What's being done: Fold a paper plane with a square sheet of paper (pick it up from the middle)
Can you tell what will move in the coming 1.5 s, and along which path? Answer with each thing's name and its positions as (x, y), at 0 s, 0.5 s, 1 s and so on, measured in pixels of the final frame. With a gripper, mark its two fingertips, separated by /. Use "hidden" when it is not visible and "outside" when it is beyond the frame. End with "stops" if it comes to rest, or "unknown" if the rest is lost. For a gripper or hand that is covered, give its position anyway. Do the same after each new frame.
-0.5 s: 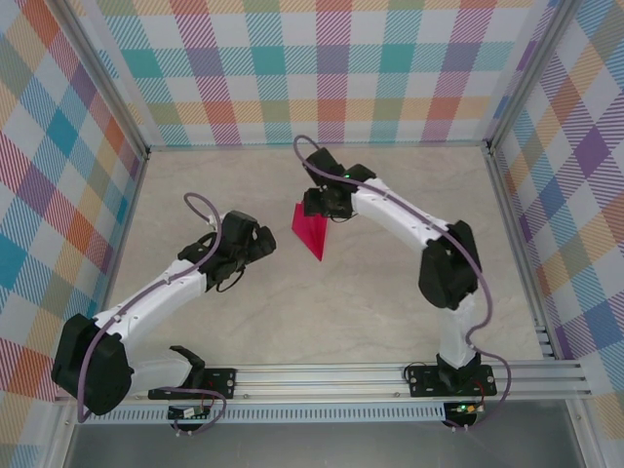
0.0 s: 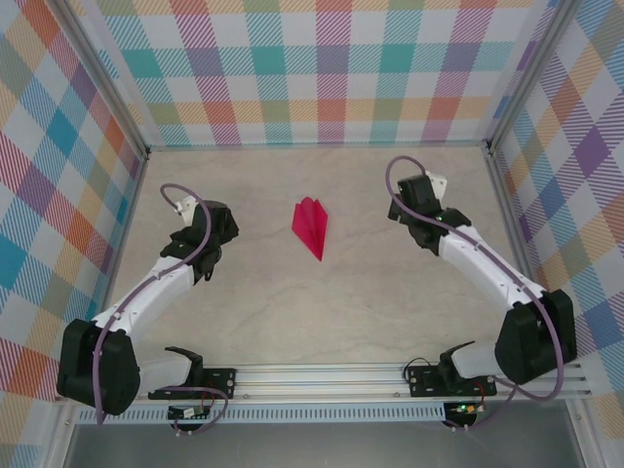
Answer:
robot's left gripper: (187, 233)/(221, 219) (183, 247)/(217, 239) (195, 236)/(228, 233) (199, 232)/(231, 229)
robot's right gripper: (402, 204)/(438, 213) (429, 229)/(464, 236) (418, 223)/(452, 227) (415, 223)/(448, 225)

